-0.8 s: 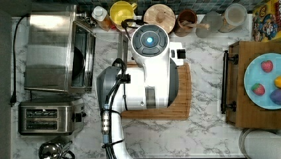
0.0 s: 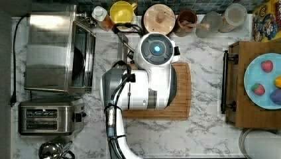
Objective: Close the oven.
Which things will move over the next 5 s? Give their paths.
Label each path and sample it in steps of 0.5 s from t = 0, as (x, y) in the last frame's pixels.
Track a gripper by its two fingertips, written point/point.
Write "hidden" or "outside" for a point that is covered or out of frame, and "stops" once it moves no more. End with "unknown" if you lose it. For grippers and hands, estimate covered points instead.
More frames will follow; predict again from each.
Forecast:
gripper: (146, 64)/(142, 62) (142, 71)/(139, 70) (150, 76)/(147, 75) (145, 71)/(142, 70) (135, 72)/(132, 71) (135, 68)/(132, 67) (129, 64)/(126, 63) (129, 64)/(126, 63) (128, 65)/(125, 64) (124, 63)/(121, 63) (122, 62)/(118, 61)

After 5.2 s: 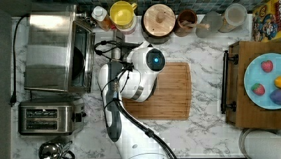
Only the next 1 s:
glass toaster oven door: (107, 61) (104, 61) (94, 59)
gripper: (122, 61)/(118, 61) (117, 61)/(114, 61) (98, 60)/(94, 60)

